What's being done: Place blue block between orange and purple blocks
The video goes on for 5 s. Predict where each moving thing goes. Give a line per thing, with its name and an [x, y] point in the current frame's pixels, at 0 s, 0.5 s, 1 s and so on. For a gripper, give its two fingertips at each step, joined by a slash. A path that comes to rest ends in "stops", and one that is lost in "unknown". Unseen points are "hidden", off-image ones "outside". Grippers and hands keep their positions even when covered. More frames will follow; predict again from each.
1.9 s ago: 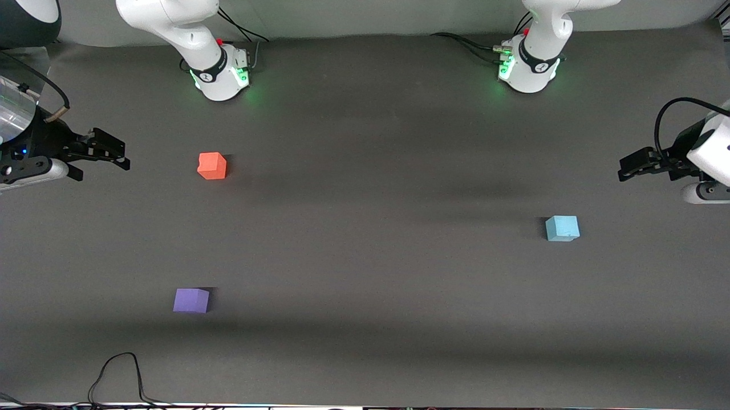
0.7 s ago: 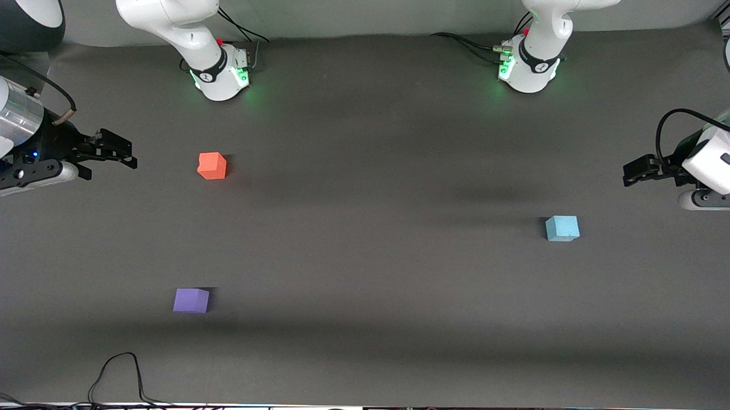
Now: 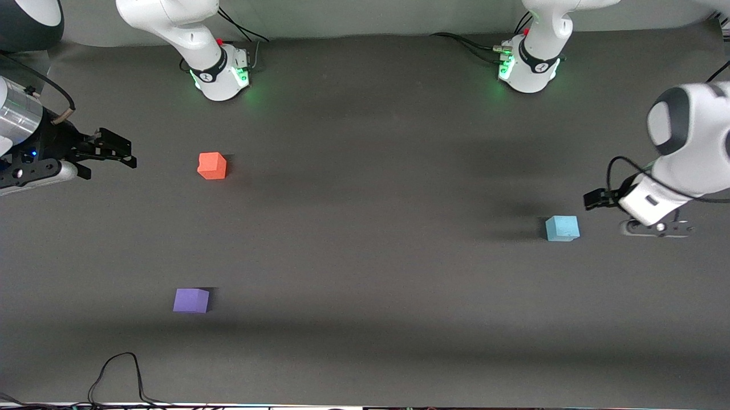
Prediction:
light blue block: [562, 228] [562, 228] [562, 228] [563, 228] [570, 229] [561, 226] [466, 216] [410, 211] [386, 210] [363, 209] [356, 208]
robot's left gripper: [587, 208]/[625, 209] [558, 229]/[590, 230] [553, 231]/[584, 233] [554, 230]/[579, 231] [558, 230]/[577, 231] [584, 228]/[606, 227] [479, 217]/[502, 212] [367, 204]/[387, 200] [347, 208]/[365, 206] [341, 213]/[370, 209] [387, 228]/[424, 221]

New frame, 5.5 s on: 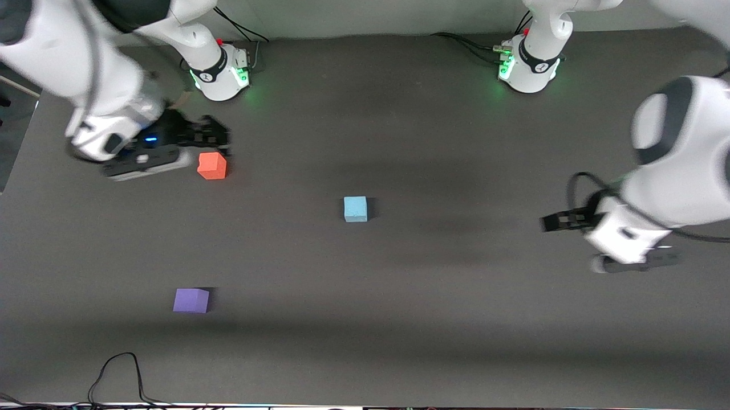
light blue block: [356, 208] [356, 208] [356, 208] [356, 208] [356, 208] [356, 208] [356, 208] [356, 208] [340, 209] [302, 209] [264, 209]
robot's left gripper: [547, 227]/[590, 220] [613, 217]/[656, 214] [622, 193]/[668, 190] [626, 181]/[674, 179] [621, 180]/[669, 179] [623, 177]/[671, 176] stops
robot's right gripper: [183, 163]/[226, 153] [291, 158]/[333, 154] [331, 183]/[367, 178] [340, 193]/[372, 189] [345, 203]/[374, 198] [345, 208]/[374, 202] [347, 212]/[375, 206] [348, 213]/[375, 207] [353, 215]/[371, 211] [338, 210]/[359, 207] [275, 203]/[300, 202]

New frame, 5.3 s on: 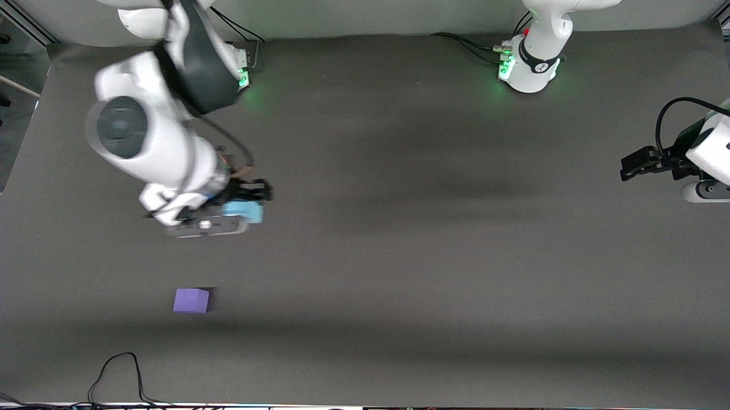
light blue block: [243, 210] [206, 212] [169, 215] [173, 219] [189, 224] [205, 229] stops
robot's right gripper: [235, 203]/[260, 201] [109, 196]/[132, 191] [149, 210]/[170, 205] [186, 220]/[205, 217] [201, 226]/[218, 223] [201, 229]/[218, 225] [195, 231]/[221, 225] [188, 234]/[215, 227] [126, 226]/[156, 213] [117, 213]/[152, 198] [114, 211]/[149, 196]

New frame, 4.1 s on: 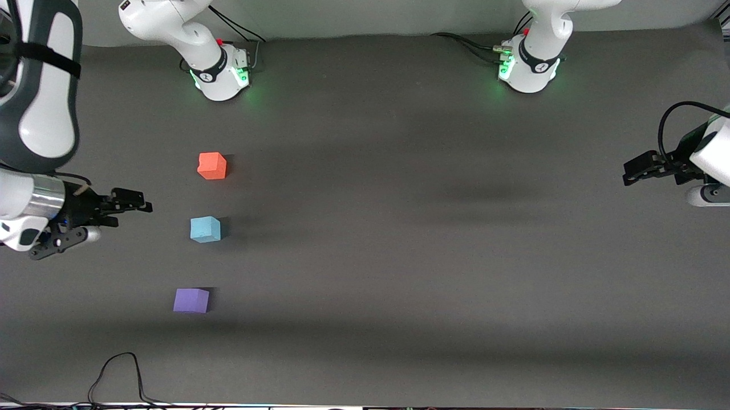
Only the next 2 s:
robot's right gripper: [119, 222]/[151, 209] [120, 213]/[155, 197] [111, 210]/[147, 195] [105, 208]/[140, 193] [105, 198]/[141, 184]

